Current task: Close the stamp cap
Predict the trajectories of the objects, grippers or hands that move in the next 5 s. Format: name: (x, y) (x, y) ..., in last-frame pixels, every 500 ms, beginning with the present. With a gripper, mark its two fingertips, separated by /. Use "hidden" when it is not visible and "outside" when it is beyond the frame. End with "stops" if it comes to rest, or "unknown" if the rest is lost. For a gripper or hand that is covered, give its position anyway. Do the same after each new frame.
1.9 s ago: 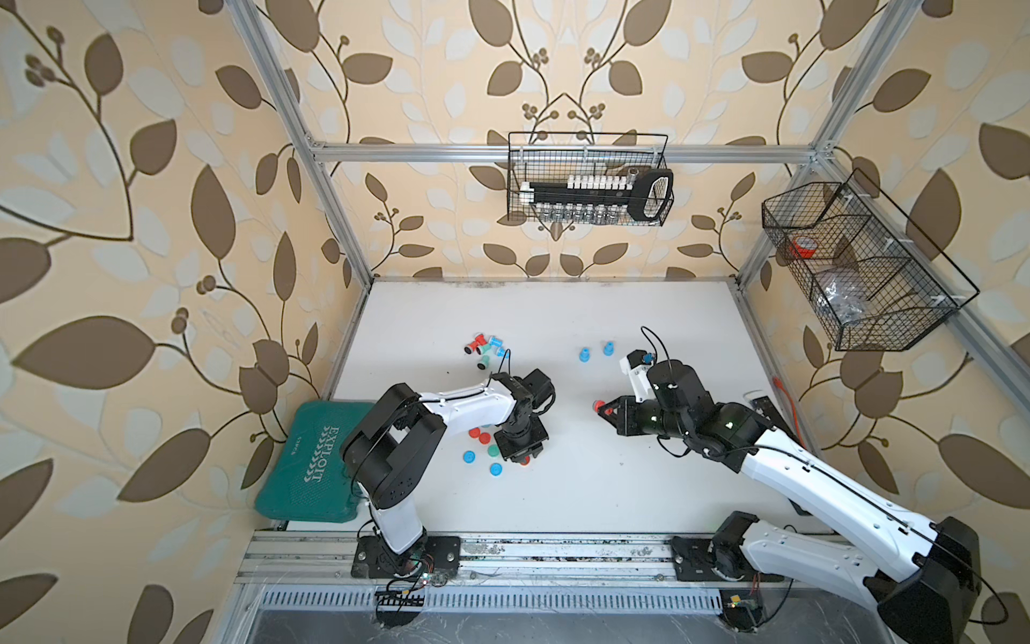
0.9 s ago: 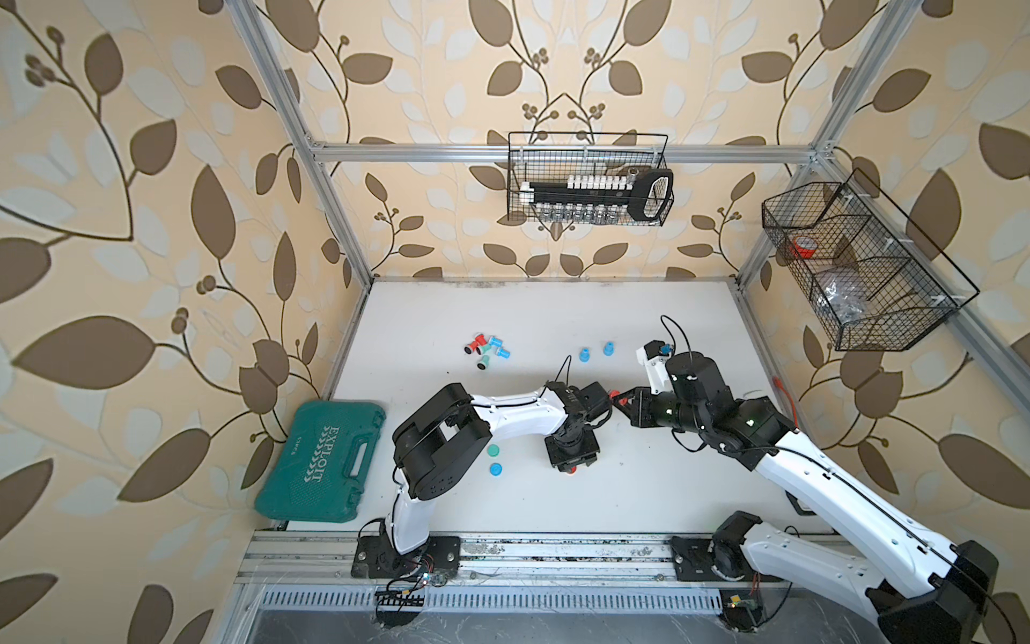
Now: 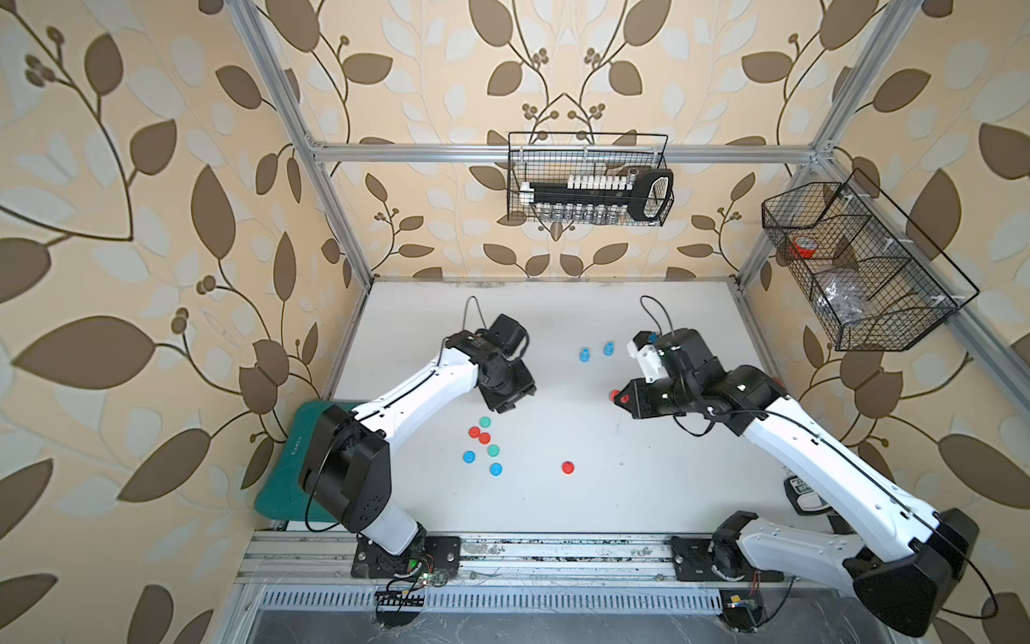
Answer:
red stamp: (618, 396) (576, 435) (568, 456) stops
robot's left gripper: (518, 407)/(535, 396) (466, 416)/(485, 405) (457, 421)/(475, 411) stops
robot's right gripper: (619, 400)/(623, 400) (580, 438)/(585, 437) (571, 461)/(575, 459) (570, 464)/(573, 462) (568, 467)/(572, 465) (568, 467)/(572, 466) (568, 466)/(572, 464) (569, 467)/(573, 465) (570, 469)/(574, 467) (571, 467)/(575, 465) (575, 461)/(578, 459)

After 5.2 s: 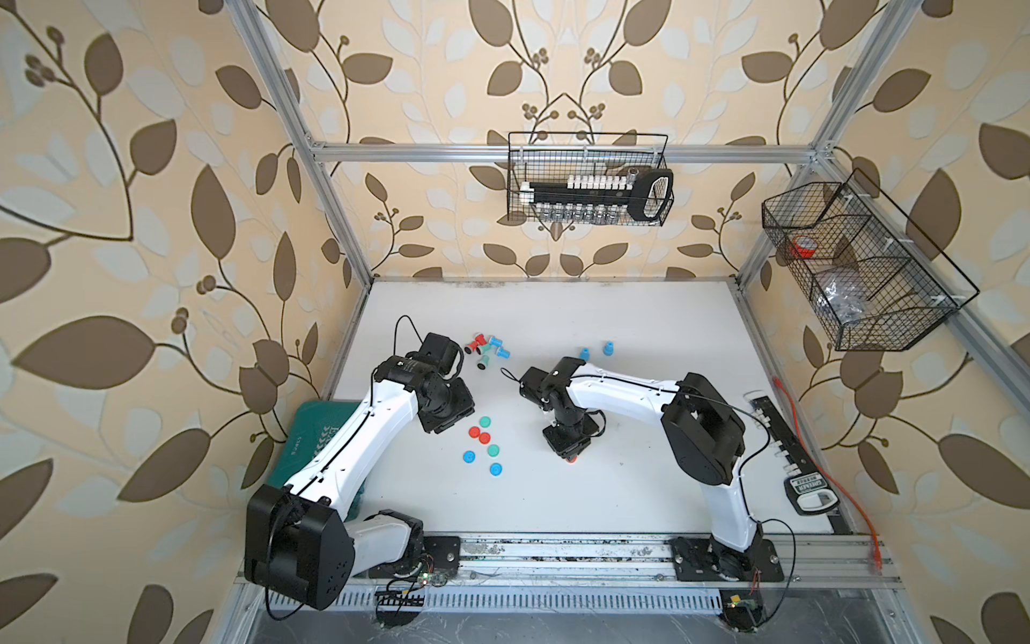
red stamp cap: (571, 457) (578, 452) (612, 402) (628, 365) (628, 365) (628, 365) (628, 365) (628, 365) (628, 365) (628, 365) hidden
red stamp: (571, 454) (578, 449) (612, 399) (628, 362) (628, 362) (628, 362) (628, 362) (628, 362) (628, 362) (628, 362) hidden
robot's left gripper: (454, 421)/(469, 412) (453, 422)/(468, 413) (453, 418)/(468, 409) (450, 418)/(466, 409) (450, 395)/(467, 386) (465, 364)/(482, 358) (474, 361)/(491, 358) (474, 363)/(491, 362) (479, 367)/(494, 366) (482, 367)/(491, 367) (495, 386)/(504, 387)
robot's right gripper: (572, 457)/(576, 455) (576, 454)/(580, 452) (620, 395)/(624, 394) (624, 365)/(634, 363) (619, 361)/(642, 357) (632, 342)/(660, 339) (628, 350)/(654, 347) (627, 352)/(653, 350) (627, 353)/(653, 351) (628, 354)/(654, 352) (609, 356)/(631, 358)

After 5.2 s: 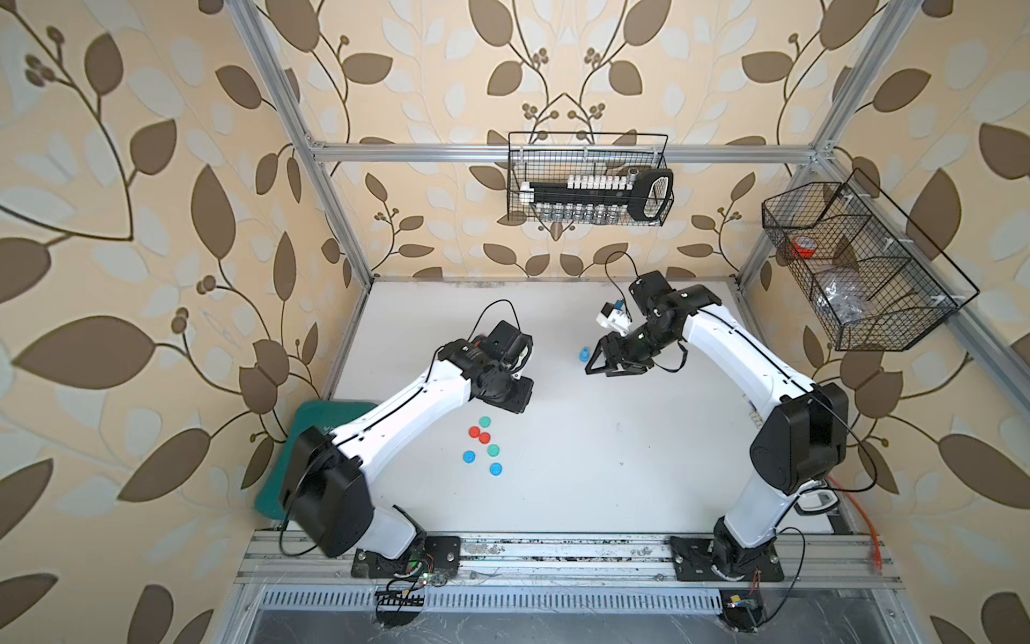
robot's left gripper: (514, 398)/(523, 400) (507, 423)/(517, 428) (515, 432)/(524, 438) (512, 431)/(521, 437) (512, 432)/(521, 437) (509, 434)/(519, 440) (504, 438)/(514, 444) (499, 434)/(515, 443) (506, 418)/(525, 428) (489, 427)/(500, 429) (497, 446)/(504, 446)
robot's right gripper: (589, 370)/(607, 373) (542, 408)/(554, 409) (525, 416)/(535, 417) (519, 425)/(528, 426) (517, 426)/(525, 427) (514, 429)/(519, 430) (513, 433)/(514, 434) (512, 433)/(514, 434) (534, 428)/(536, 428) (573, 407)/(576, 407) (577, 411)/(579, 410)

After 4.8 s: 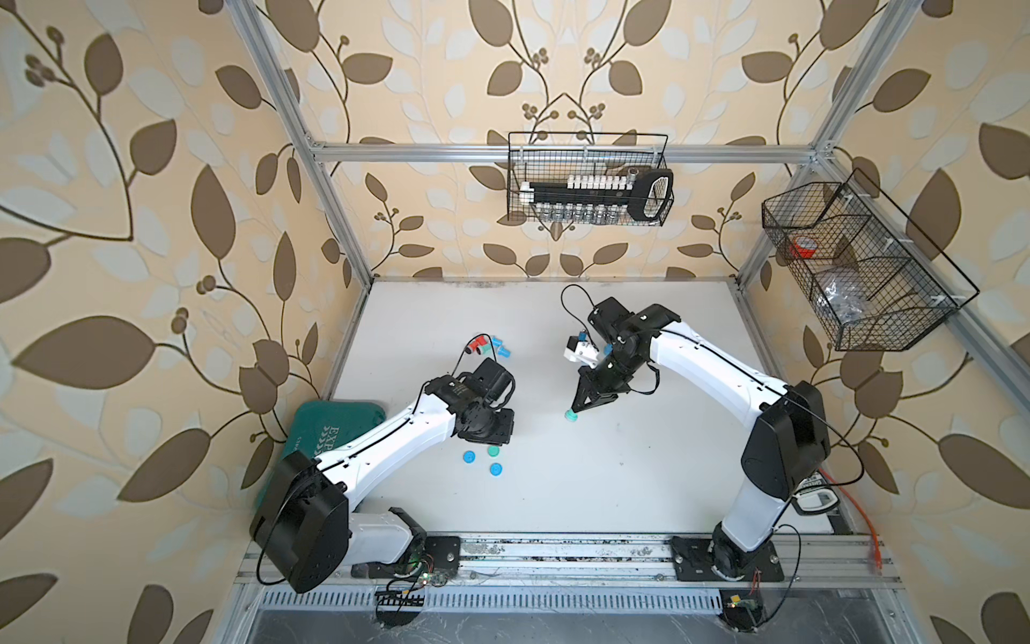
green stamp: (571, 414) (574, 417) (578, 414) (579, 412) (586, 405) (602, 389) (613, 381) (618, 379) (623, 387) stops
robot's left gripper: (497, 434)/(504, 435) (498, 447)/(505, 448) (496, 451)/(503, 452) (493, 450)/(499, 451) (499, 451)/(506, 451) (568, 453)/(578, 455) (565, 446)/(587, 452) (557, 453)/(579, 459) (575, 465)/(596, 470) (571, 472)/(595, 477) (568, 478)/(591, 478)
robot's right gripper: (576, 409)/(578, 409) (579, 412)/(582, 412) (583, 409)/(585, 408) (584, 407)/(586, 407) (586, 404)/(588, 403) (610, 381)/(612, 381) (621, 375)/(623, 375) (623, 376)/(625, 376) (629, 383)/(632, 383) stops

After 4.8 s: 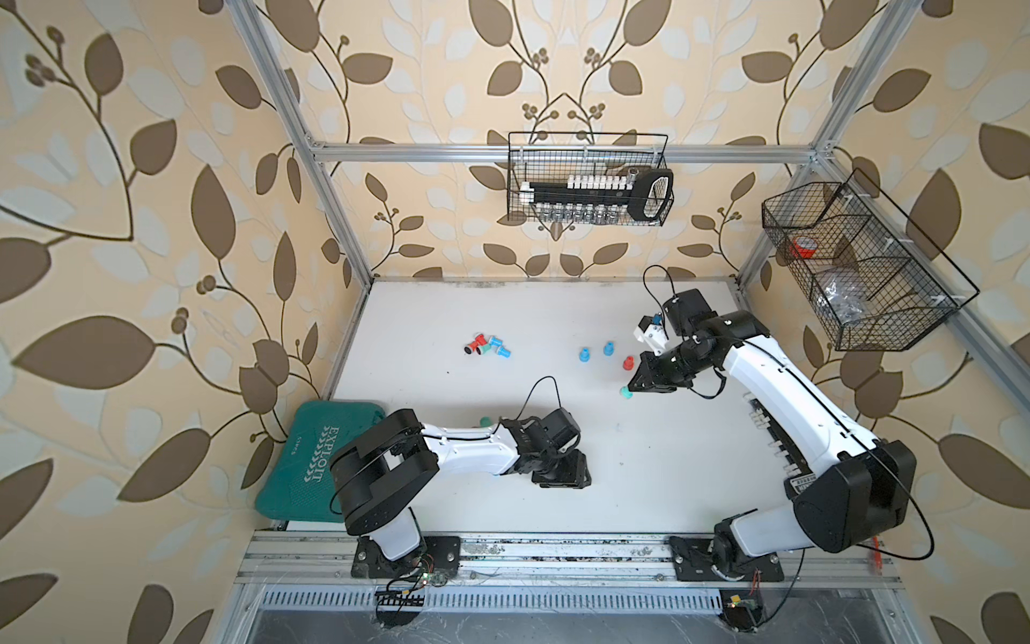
green stamp: (626, 391) (626, 393) (615, 456) (606, 508) (604, 510) (602, 512) (602, 513) (602, 516) hidden hidden hidden
robot's left gripper: (568, 479)/(589, 479) (567, 472)/(590, 472) (541, 452)/(563, 451) (517, 446)/(540, 442) (509, 448)/(532, 444) (506, 448)/(528, 444) (506, 448)/(528, 444) (505, 448)/(526, 444) (501, 448)/(523, 444) stops
robot's right gripper: (632, 388)/(635, 388) (633, 389)/(635, 389) (628, 426)/(631, 426) (608, 505)/(611, 504) (605, 504)/(608, 503) (605, 507)/(608, 506) (606, 509)/(609, 508) (605, 511)/(608, 509) (610, 513)/(612, 511) (610, 497)/(613, 496) (638, 421)/(641, 421)

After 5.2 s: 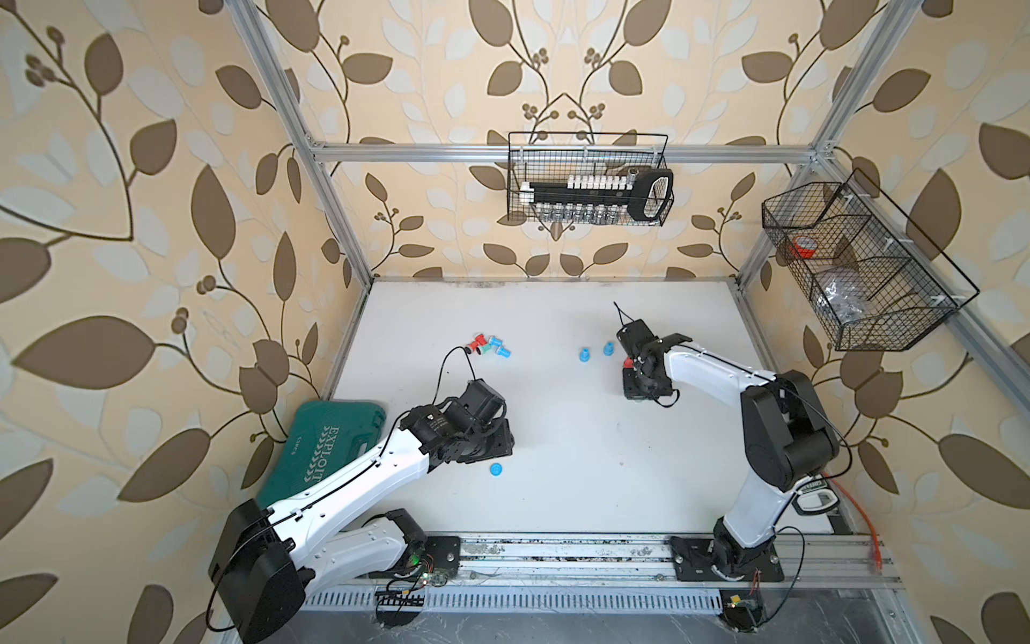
blue stamp: (504, 353) (504, 353) (504, 353) (504, 353) (504, 353) (504, 353) (504, 353) (515, 383) (526, 414) (536, 424) (545, 429)
robot's left gripper: (490, 445)/(512, 441) (479, 439)/(500, 432) (480, 423)/(503, 416) (493, 363)/(514, 358) (498, 347)/(518, 346) (497, 348)/(517, 347) (497, 350)/(515, 350) (498, 359)/(511, 358) (511, 402)/(525, 401) (541, 437)/(556, 432) (540, 433)/(565, 430)
robot's right gripper: (640, 395)/(643, 395) (641, 376)/(644, 376) (629, 372)/(648, 371) (631, 355)/(655, 354) (635, 353)/(659, 352) (633, 353)/(656, 353) (633, 356)/(656, 356) (632, 359)/(655, 359) (638, 361)/(660, 362) (642, 364)/(664, 365) (645, 365)/(668, 366)

